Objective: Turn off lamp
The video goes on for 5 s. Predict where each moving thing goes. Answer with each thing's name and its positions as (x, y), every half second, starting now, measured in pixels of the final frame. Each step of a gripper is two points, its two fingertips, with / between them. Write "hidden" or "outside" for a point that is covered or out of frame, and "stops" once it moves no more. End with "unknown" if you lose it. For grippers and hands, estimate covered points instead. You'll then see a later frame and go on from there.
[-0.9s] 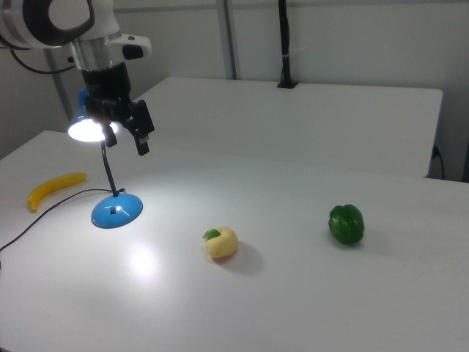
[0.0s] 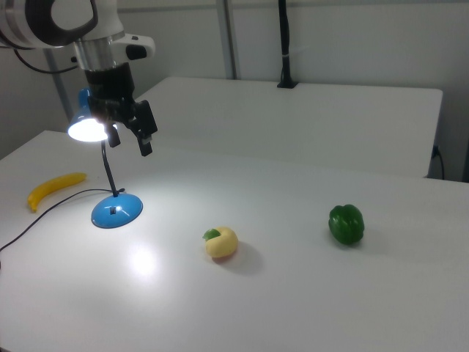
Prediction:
gripper: (147, 154)/(118, 146) (146, 155)/(119, 148) (135, 158)/(133, 157) (132, 160)/(132, 160) (122, 181)/(122, 181) (116, 200)/(116, 200) (115, 210)/(115, 210) stops

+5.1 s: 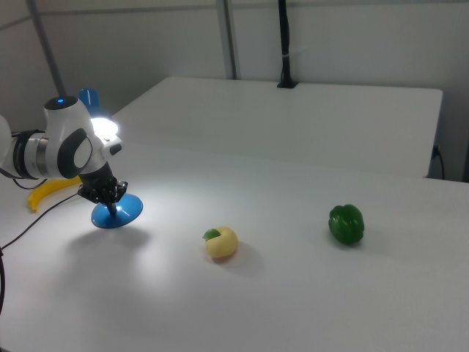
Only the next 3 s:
gripper: (114, 210)/(114, 211) (111, 222)/(111, 222) (106, 233)/(106, 233) (113, 221)/(112, 221) (125, 186)/(124, 186) (130, 157)/(126, 157) (143, 145)/(111, 143)

